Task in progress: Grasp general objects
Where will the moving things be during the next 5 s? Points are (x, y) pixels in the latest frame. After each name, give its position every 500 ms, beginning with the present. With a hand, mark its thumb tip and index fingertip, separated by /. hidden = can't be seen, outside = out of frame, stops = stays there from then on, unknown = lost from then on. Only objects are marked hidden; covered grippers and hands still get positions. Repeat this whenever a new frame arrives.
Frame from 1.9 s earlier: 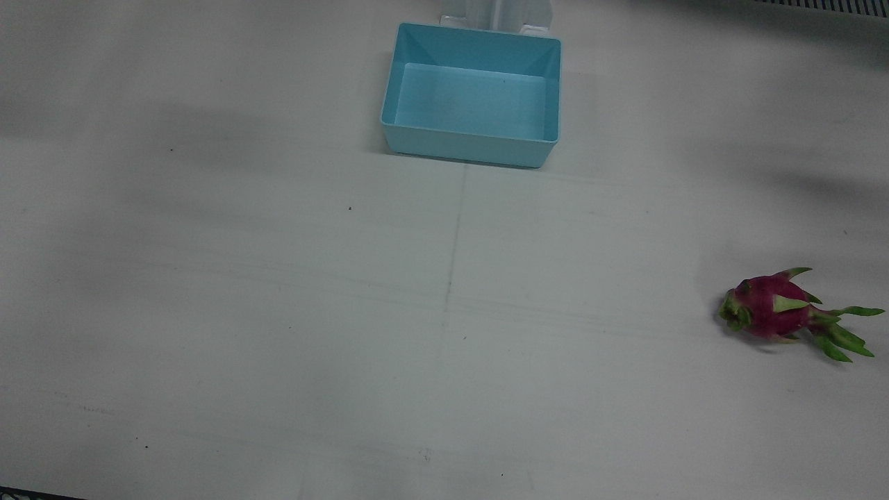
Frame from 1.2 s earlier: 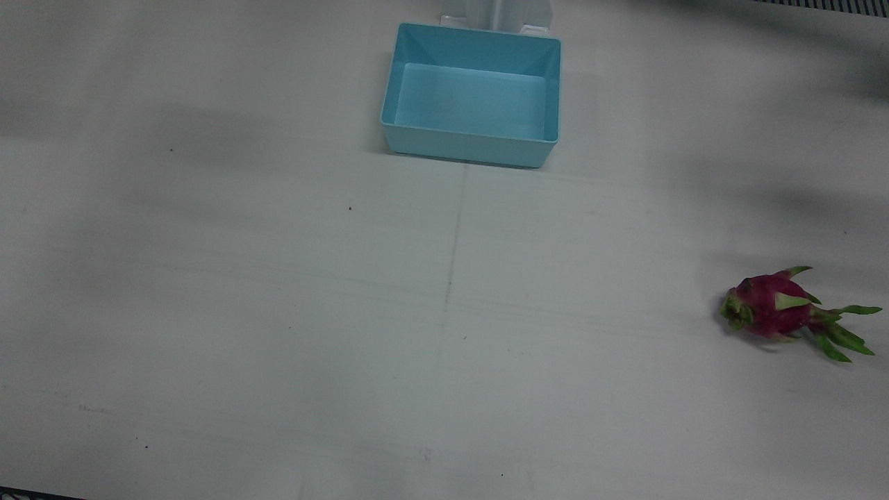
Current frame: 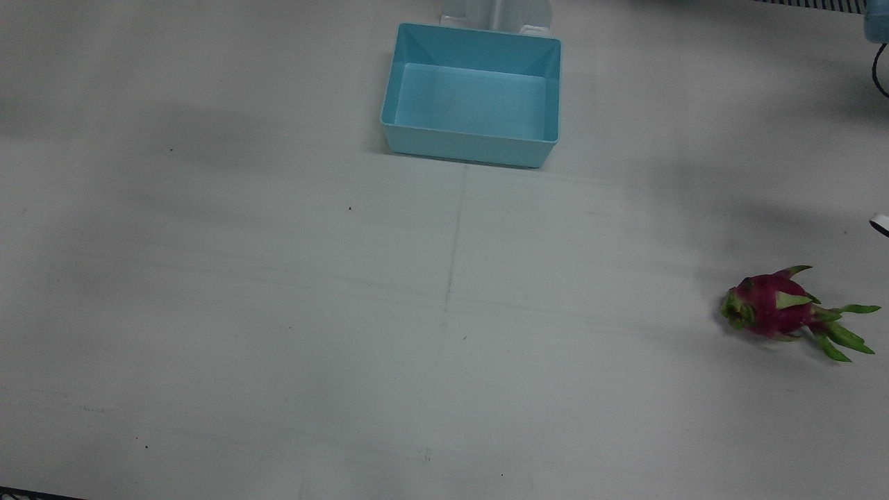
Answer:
pink dragon fruit: (785, 310) (785, 310) (785, 310) (785, 310) (785, 310) (785, 310) (785, 310) (785, 310) (781, 308) (771, 305) (763, 303)
five-fingered robot hand: (871, 219)/(888, 340) (850, 213)/(868, 342) (829, 207)/(847, 343) (817, 213)/(838, 352) (818, 233)/(843, 366) (807, 233)/(828, 362) (793, 234)/(814, 360) (779, 234)/(800, 358) (766, 235)/(789, 358) (753, 236)/(781, 361) (743, 239)/(774, 361)

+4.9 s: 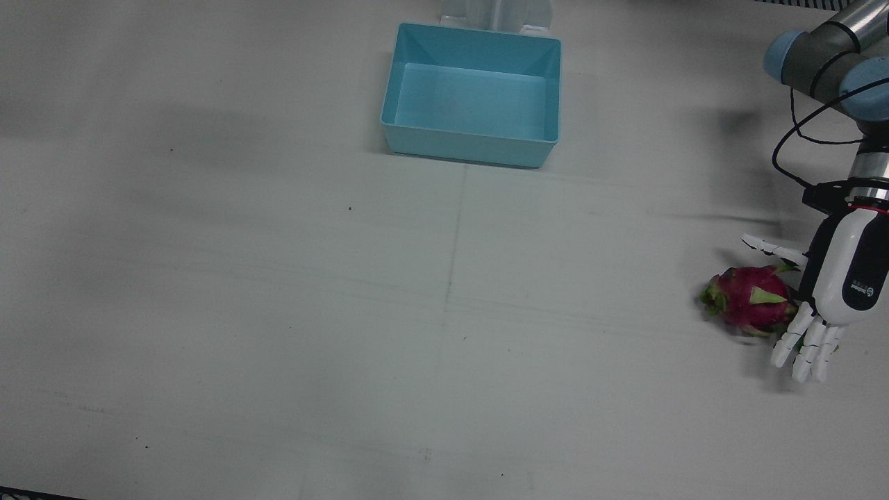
pink dragon fruit: (763, 303) (763, 302) (763, 301) (766, 297) (768, 292) (749, 258) (709, 194) (646, 123) (572, 50) (530, 35) (489, 20)
five-fingered robot hand: (743, 236)/(775, 364) (742, 251)/(766, 347) (743, 263)/(759, 332) (753, 258)/(761, 332) (763, 253)/(764, 332) (759, 211)/(736, 298) (741, 133)/(677, 229) (690, 63)/(612, 159) (622, 0)/(542, 89) (576, 0)/(502, 69) (530, 0)/(461, 49)

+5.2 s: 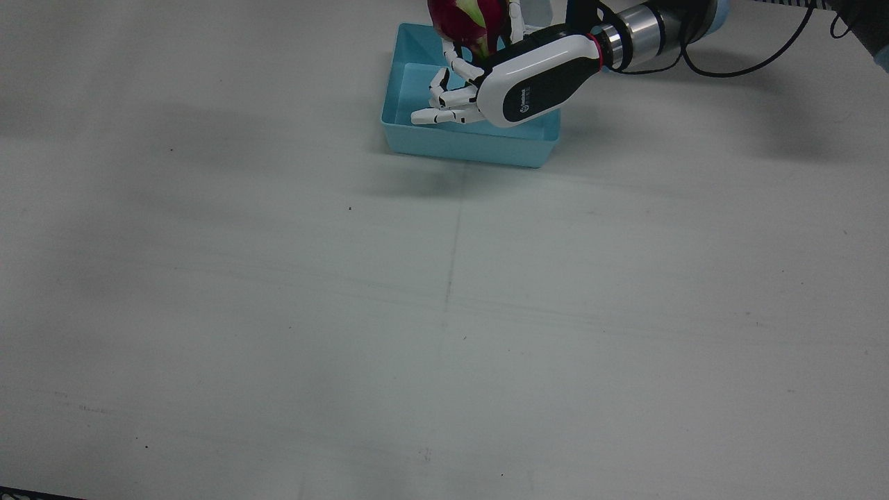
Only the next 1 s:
pink dragon fruit: (471, 14) (465, 14) (450, 23)
five-fingered robot hand: (510, 0)/(443, 40) (506, 0)/(439, 38) (499, 0)/(419, 50)

